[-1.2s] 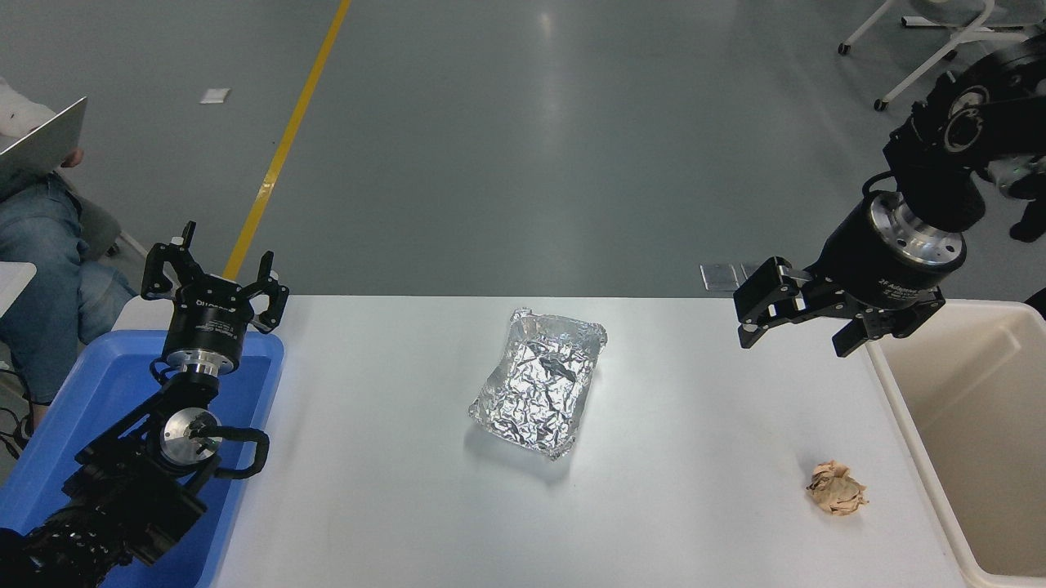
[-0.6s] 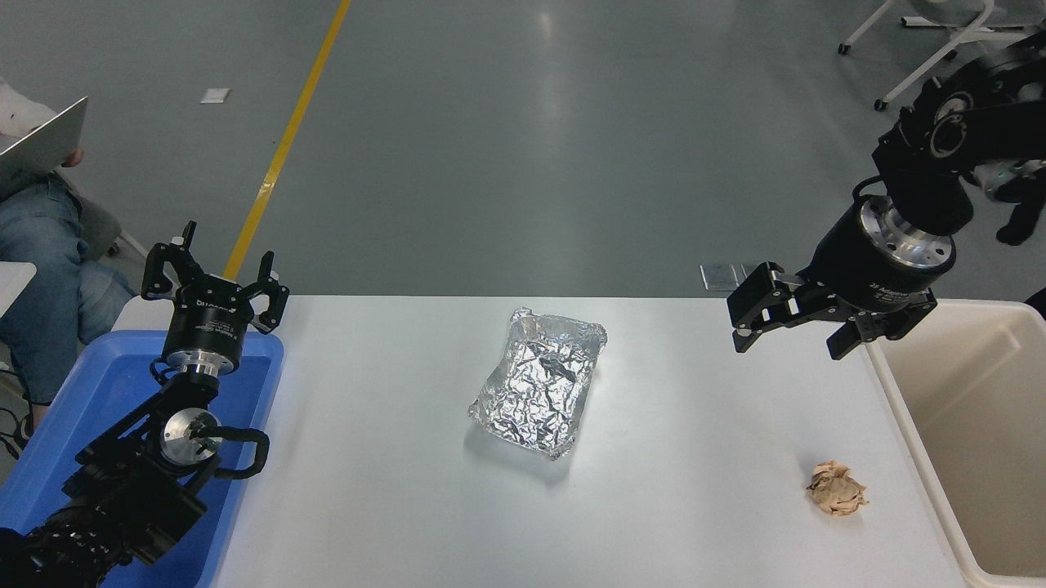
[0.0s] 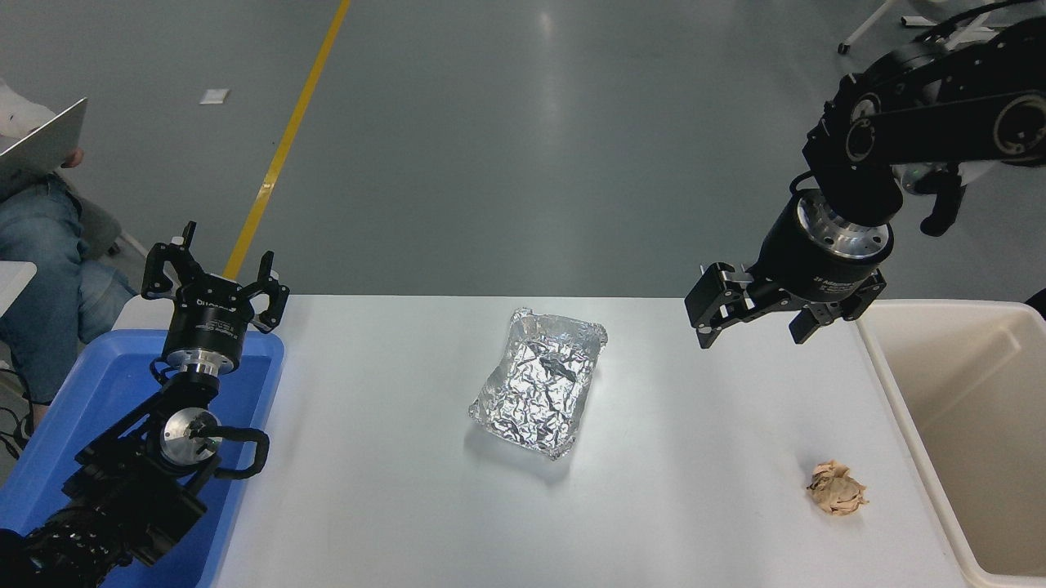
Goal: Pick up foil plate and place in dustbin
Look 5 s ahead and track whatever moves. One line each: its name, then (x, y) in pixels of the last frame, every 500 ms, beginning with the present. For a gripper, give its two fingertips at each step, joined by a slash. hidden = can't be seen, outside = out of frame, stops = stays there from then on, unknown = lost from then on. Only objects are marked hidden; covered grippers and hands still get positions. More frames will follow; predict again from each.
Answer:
aluminium foil tray: (539, 382) (539, 382) (539, 382) (539, 382) (539, 382) (539, 382) (541, 383) (549, 384) (563, 355) (559, 266) (562, 163)
robot's right gripper: (717, 341)/(803, 337) (683, 322)/(764, 317) (643, 309)/(719, 310) (595, 328)/(658, 344) (577, 364)/(626, 399) (559, 402)/(606, 436) (582, 416)/(606, 431) (598, 427)/(604, 431) (597, 406)/(597, 406) (614, 305)/(614, 305) (615, 206)/(615, 206)

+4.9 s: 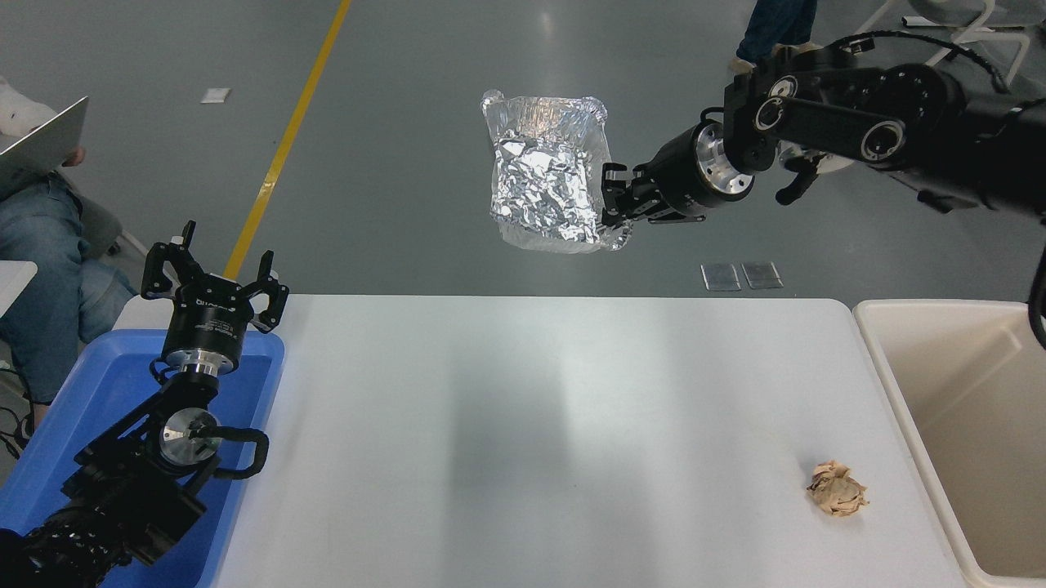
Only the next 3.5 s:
aluminium foil tray: (551, 173) (607, 120) (833, 96) (1022, 211) (1040, 341) (1028, 434) hidden hidden
robot's right gripper: (613, 218)/(613, 218) (666, 172)/(666, 172) (884, 158)/(884, 158) outside outside outside (1029, 343)/outside (802, 255)/(861, 285)

